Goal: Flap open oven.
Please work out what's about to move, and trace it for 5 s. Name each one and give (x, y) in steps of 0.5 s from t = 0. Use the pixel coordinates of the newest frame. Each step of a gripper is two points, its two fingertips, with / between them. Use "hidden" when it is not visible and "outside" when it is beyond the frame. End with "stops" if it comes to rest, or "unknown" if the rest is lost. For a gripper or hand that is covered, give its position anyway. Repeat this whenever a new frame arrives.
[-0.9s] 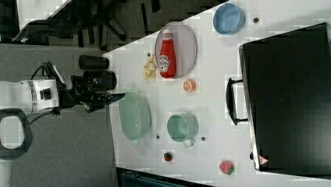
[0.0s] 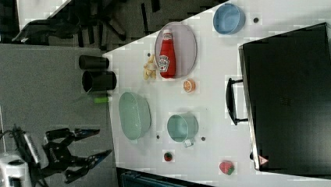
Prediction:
oven door with black handle: (244, 100) (244, 100) (244, 100) (244, 100) (244, 100) (244, 100) (244, 100) (243, 100) (241, 100) (236, 99) (232, 99)
black robot gripper: (112, 150)/(100, 131) (129, 144)/(124, 134) (155, 134)/(151, 130) (184, 123)/(180, 120) (207, 116)/(202, 114) (229, 109)/(224, 107) (246, 103)/(240, 103) (245, 102)/(240, 102) (240, 102)/(236, 102) (231, 104)/(228, 103) (222, 106)/(219, 105)

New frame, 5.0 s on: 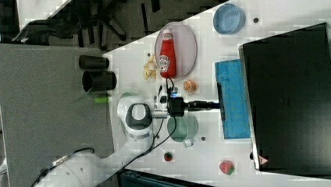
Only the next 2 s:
black robot gripper: (223, 106)/(220, 105) (214, 104)/(211, 103) (206, 103)/(203, 101) (189, 101)/(187, 98) (129, 96)/(127, 93)

